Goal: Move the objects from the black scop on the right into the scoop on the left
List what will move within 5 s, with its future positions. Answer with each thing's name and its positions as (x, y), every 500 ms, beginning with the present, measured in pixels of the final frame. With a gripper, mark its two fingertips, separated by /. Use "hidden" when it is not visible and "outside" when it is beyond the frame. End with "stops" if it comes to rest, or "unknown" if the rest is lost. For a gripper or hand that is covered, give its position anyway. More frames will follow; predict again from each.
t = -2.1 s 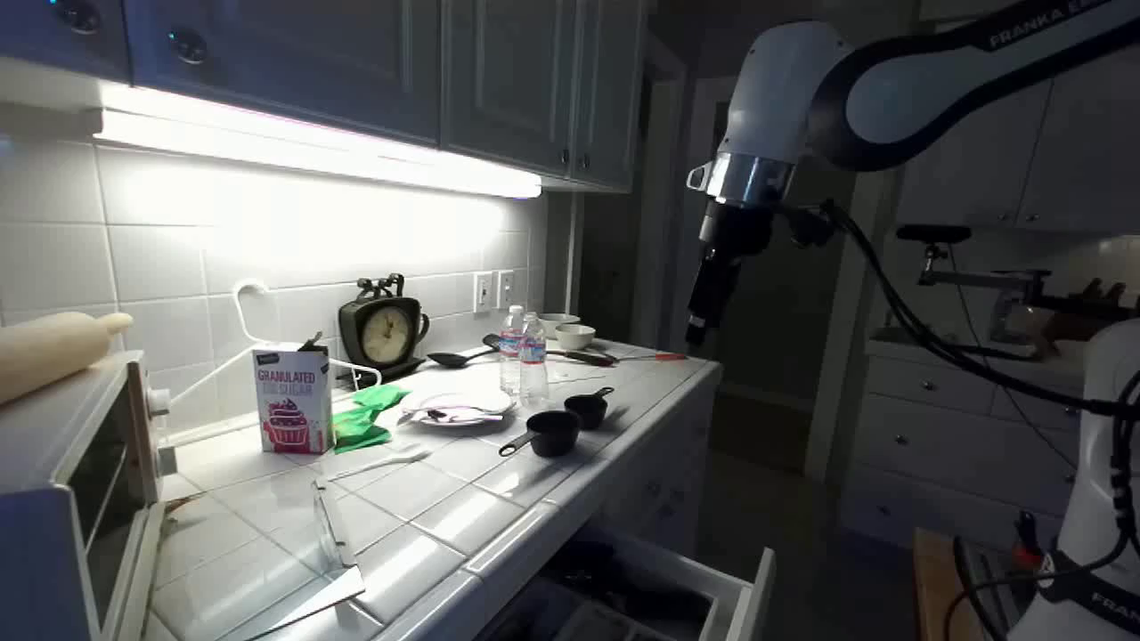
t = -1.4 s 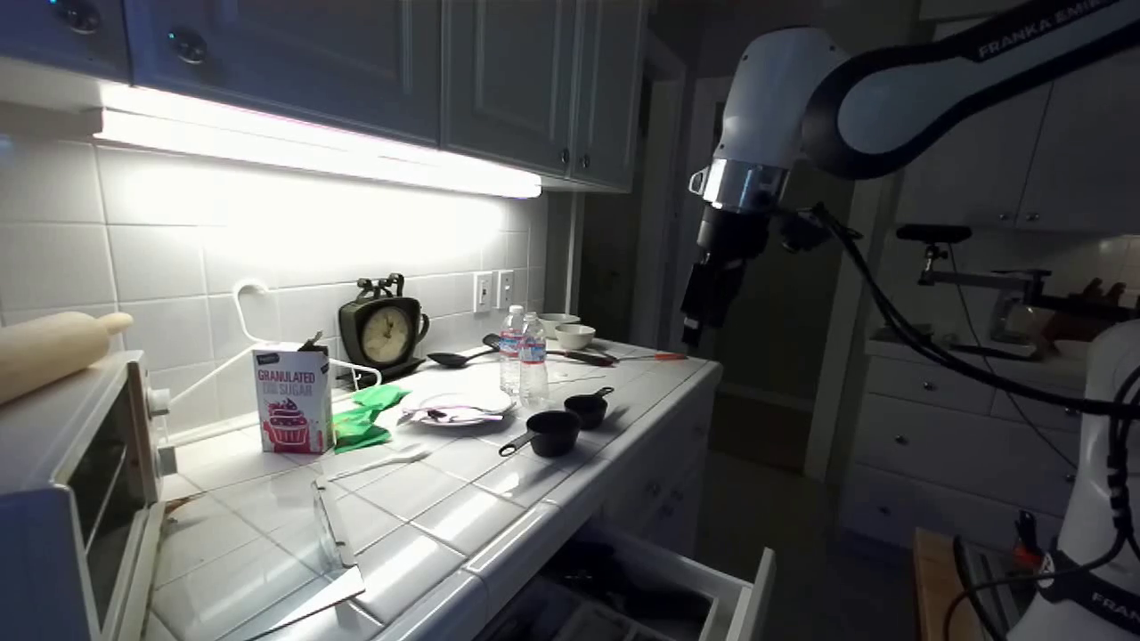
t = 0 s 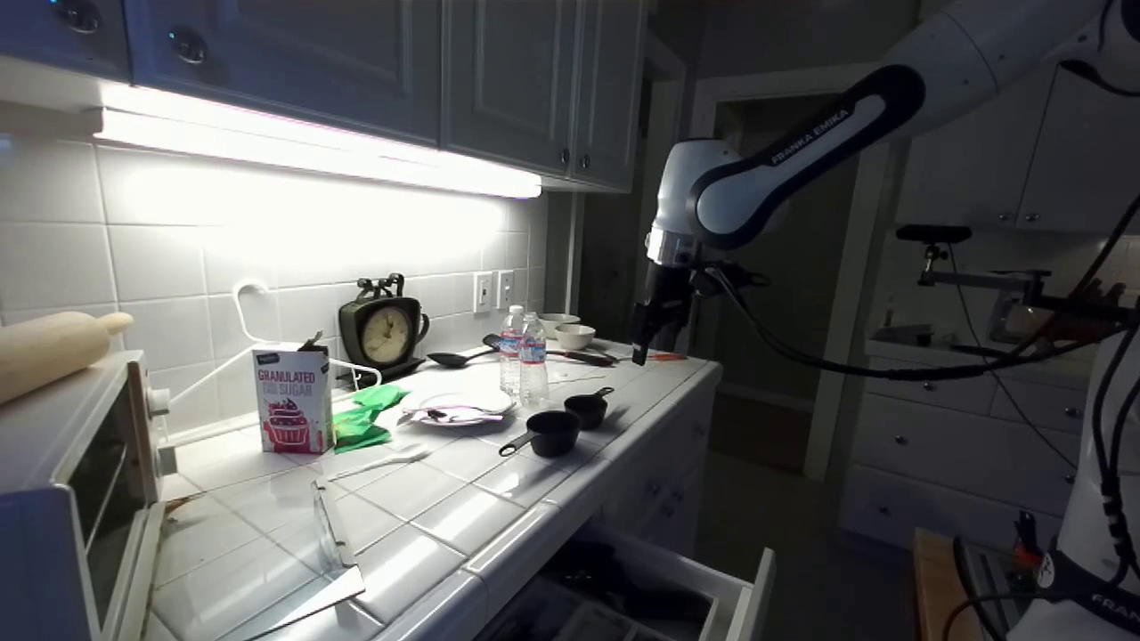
gripper: (666, 350)/(639, 362) (664, 350)/(636, 362) (672, 363)/(634, 372) (661, 372)/(620, 376) (650, 377)/(608, 376) (635, 379)/(593, 373) (626, 383)/(585, 377) (620, 392)/(579, 386) (615, 394)/(574, 386) (617, 397)/(575, 389) (611, 403)/(582, 397)

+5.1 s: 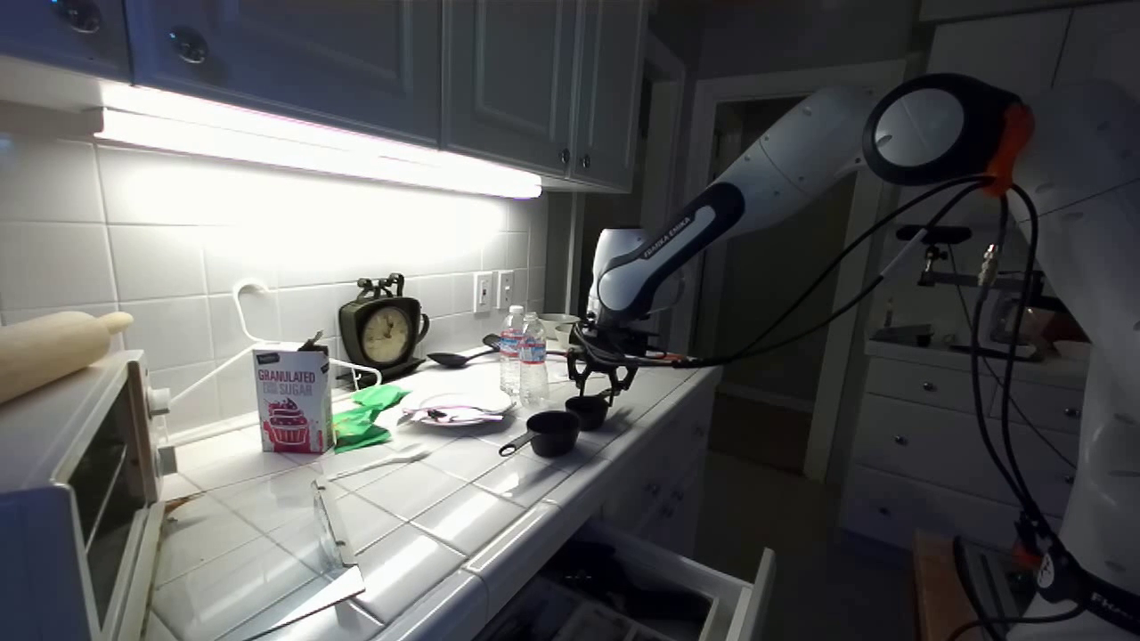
small black measuring scoop: (588, 410) (589, 411) (591, 412) (593, 412) (586, 400) (579, 387) (574, 378) stops
gripper: (610, 403)/(583, 398) (606, 403)/(586, 399) (601, 401)/(591, 400) (601, 401)/(591, 399) (596, 394)/(586, 392) (587, 377)/(576, 375) (580, 362)/(569, 360) (574, 358)/(563, 357) stops

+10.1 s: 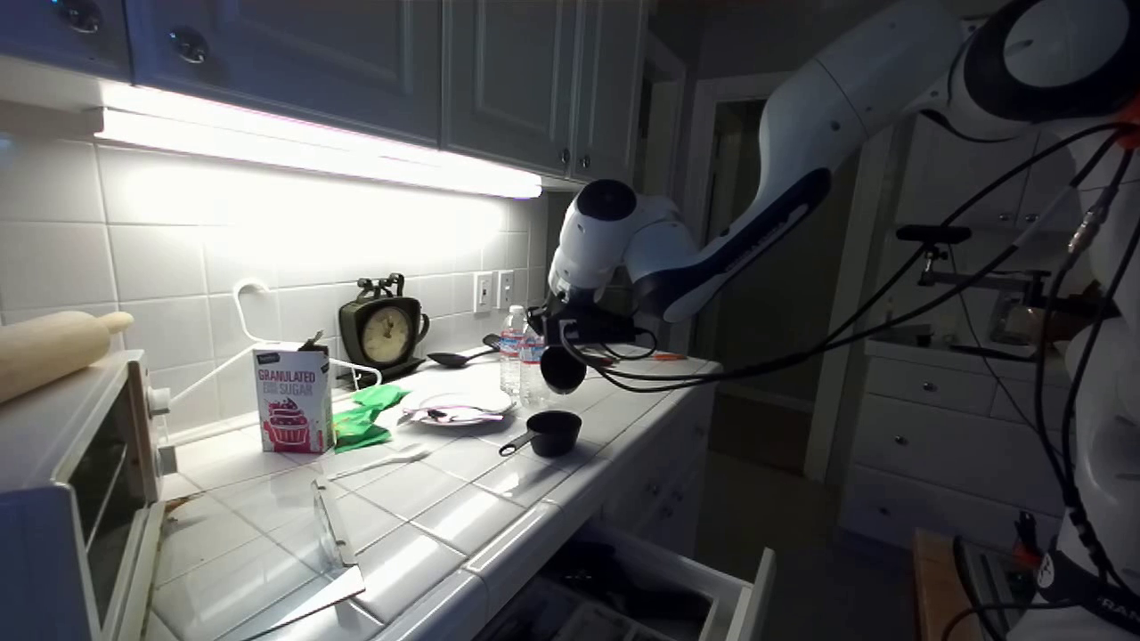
small black measuring scoop: (561, 363) (560, 359) (559, 358) (558, 355) (558, 353) (558, 352) (560, 351) (561, 350) (561, 348) stops
gripper: (560, 339)/(548, 339) (559, 334)/(547, 334) (558, 333)/(547, 333) (558, 329)/(547, 329) (558, 328)/(547, 327) (558, 326)/(547, 326) (560, 324)/(549, 324) (561, 322)/(549, 322) (560, 319)/(548, 319) stops

